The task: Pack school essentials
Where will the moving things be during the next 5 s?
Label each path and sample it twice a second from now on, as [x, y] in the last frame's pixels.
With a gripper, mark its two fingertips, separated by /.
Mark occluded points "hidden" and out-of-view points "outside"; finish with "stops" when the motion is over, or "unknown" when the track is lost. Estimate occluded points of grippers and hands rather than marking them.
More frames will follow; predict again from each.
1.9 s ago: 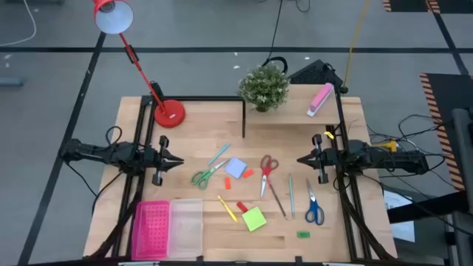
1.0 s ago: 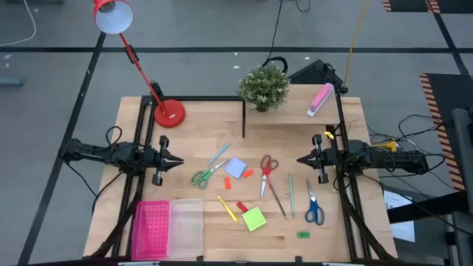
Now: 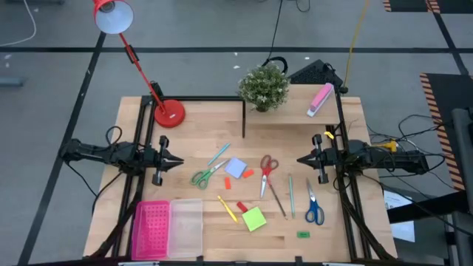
robot's left gripper: [184, 162]/[184, 164] [184, 162]/[184, 164] [184, 162]/[184, 164] [184, 162]/[184, 164] [182, 153]/[182, 155] [176, 140]/[176, 140] [184, 137]/[184, 137] [200, 145]/[200, 146] [201, 146]/[201, 146] [212, 152]/[212, 153] [219, 148]/[220, 153]
robot's right gripper: [296, 162]/[296, 162] [296, 162]/[296, 162] [296, 162]/[296, 162] [296, 162]/[296, 162] [296, 161]/[296, 161] [297, 160]/[297, 160] [296, 161]/[296, 161] [298, 157]/[298, 157] [297, 142]/[297, 142] [282, 153]/[282, 153] [281, 161]/[281, 161]

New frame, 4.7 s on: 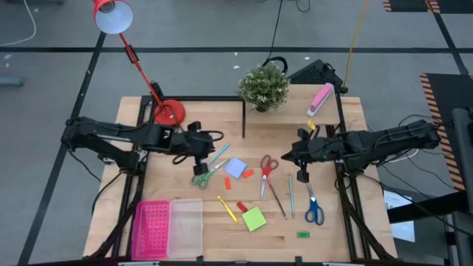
light blue marker: [219, 154] [219, 154] [219, 154] [219, 154] [219, 154] [217, 156] [218, 167] hidden hidden hidden [216, 180]
robot's left gripper: [215, 148]/[216, 150] [217, 146]/[220, 153] [216, 148]/[220, 156] [217, 149]/[222, 156] [219, 153]/[220, 154] [214, 155]/[214, 156] [208, 165]/[208, 165] [218, 179]/[220, 182] stops
robot's right gripper: [281, 158]/[281, 158] [281, 161]/[281, 161] [282, 162]/[282, 162] [281, 162]/[281, 162] [281, 162]/[281, 162] [279, 160]/[279, 160] [275, 159]/[275, 159] [276, 161]/[276, 161] [275, 162]/[275, 162] [276, 166]/[276, 166] [276, 169]/[276, 169]

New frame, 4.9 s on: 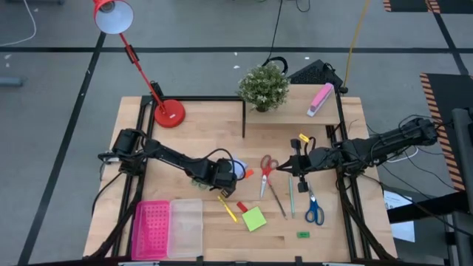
light blue marker: [216, 180] hidden [205, 190] [187, 210] [180, 219] [183, 219] [188, 221] stops
robot's left gripper: [220, 177]/[222, 179] [219, 179]/[221, 180] [205, 194]/[206, 195] [188, 218]/[190, 219] [181, 223]/[183, 224] [187, 217]/[189, 218] [193, 205]/[198, 208] [192, 179]/[195, 183] [185, 166]/[188, 171] [185, 170]/[187, 175] [188, 174]/[191, 178]
robot's right gripper: [276, 169]/[276, 169] [276, 169]/[276, 169] [276, 168]/[276, 168] [272, 166]/[272, 166] [270, 164]/[270, 164] [270, 164]/[270, 164] [269, 163]/[269, 163] [249, 188]/[249, 183] [230, 215]/[232, 205] stops

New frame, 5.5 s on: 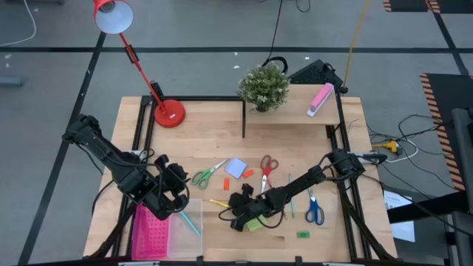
yellow marker: [224, 205] [224, 205] [225, 205] [223, 202] [221, 197] [220, 198] [208, 207] [192, 218] [188, 221] [194, 220] [200, 223]
robot's left gripper: [188, 174]/[191, 179] [190, 174]/[192, 179] [205, 195]/[206, 200] [212, 202]/[215, 216] [217, 193]/[222, 203] [217, 202]/[217, 203] [202, 214]/[203, 215] [183, 229]/[184, 230] [180, 228]/[182, 229] [191, 224]/[193, 225] [187, 220]/[193, 226]
robot's right gripper: [229, 205]/[230, 204] [229, 204]/[230, 202] [232, 202]/[231, 200] [229, 197]/[228, 196] [224, 194]/[223, 193] [225, 195]/[222, 193] [231, 206]/[225, 197] [247, 197]/[243, 185] [250, 195]/[247, 182] stops

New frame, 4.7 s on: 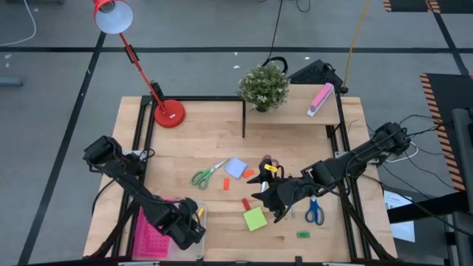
yellow marker: [197, 220] [202, 224] [203, 225] stops
robot's left gripper: [189, 224]/[193, 227] [184, 219]/[189, 224] [186, 214]/[186, 215] [189, 211]/[190, 212] [196, 211]/[197, 212] [199, 201]/[200, 202] [199, 193]/[200, 195] [202, 189]/[202, 190] stops
robot's right gripper: [252, 194]/[248, 182] [252, 194]/[248, 182] [252, 194]/[249, 182] [252, 194]/[249, 182] [252, 194]/[249, 182] [264, 195]/[262, 182] [286, 196]/[289, 185] [289, 197]/[294, 188] [290, 193]/[297, 186] [291, 191]/[297, 186] [294, 188]/[295, 188]

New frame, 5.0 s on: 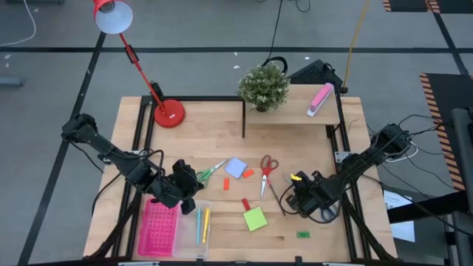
teal pencil: [296, 191] [297, 192] [286, 192] [276, 193] [276, 193] [276, 193] [258, 201] [240, 208] [221, 213] [200, 213] [179, 213]
robot's left gripper: [204, 186]/[204, 187] [206, 185]/[207, 187] [216, 188]/[216, 191] [243, 184]/[243, 197] [258, 184]/[257, 196] [262, 188]/[262, 194] [262, 192]/[262, 193] [240, 195]/[240, 197] [200, 226]/[200, 228] [171, 230]/[171, 231] [165, 218]/[166, 219]
robot's right gripper: [294, 188]/[295, 188] [290, 190]/[290, 190] [275, 194]/[275, 194] [270, 194]/[271, 193] [270, 194]/[271, 193] [270, 194]/[270, 194] [270, 194]/[270, 192] [274, 192]/[275, 185] [272, 188]/[273, 182] [270, 184]/[271, 179] [270, 184]/[271, 179]

